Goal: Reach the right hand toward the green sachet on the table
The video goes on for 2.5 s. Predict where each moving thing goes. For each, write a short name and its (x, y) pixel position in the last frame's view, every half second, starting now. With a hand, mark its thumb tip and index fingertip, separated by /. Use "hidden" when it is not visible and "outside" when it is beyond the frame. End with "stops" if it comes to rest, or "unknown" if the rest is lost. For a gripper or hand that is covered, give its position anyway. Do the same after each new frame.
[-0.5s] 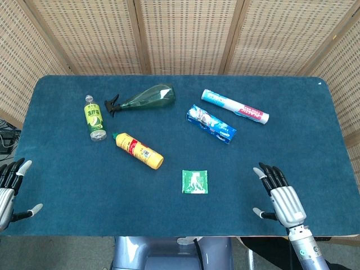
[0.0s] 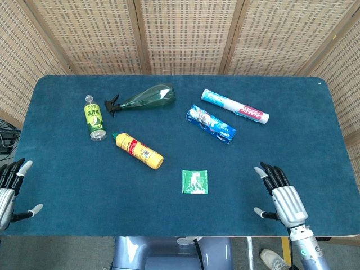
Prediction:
right hand: (255, 208)/(255, 168) (255, 209)/(255, 168) (239, 195)/(236, 156) (219, 188)/(210, 158) (208, 190)/(196, 172) (205, 198)/(192, 178)

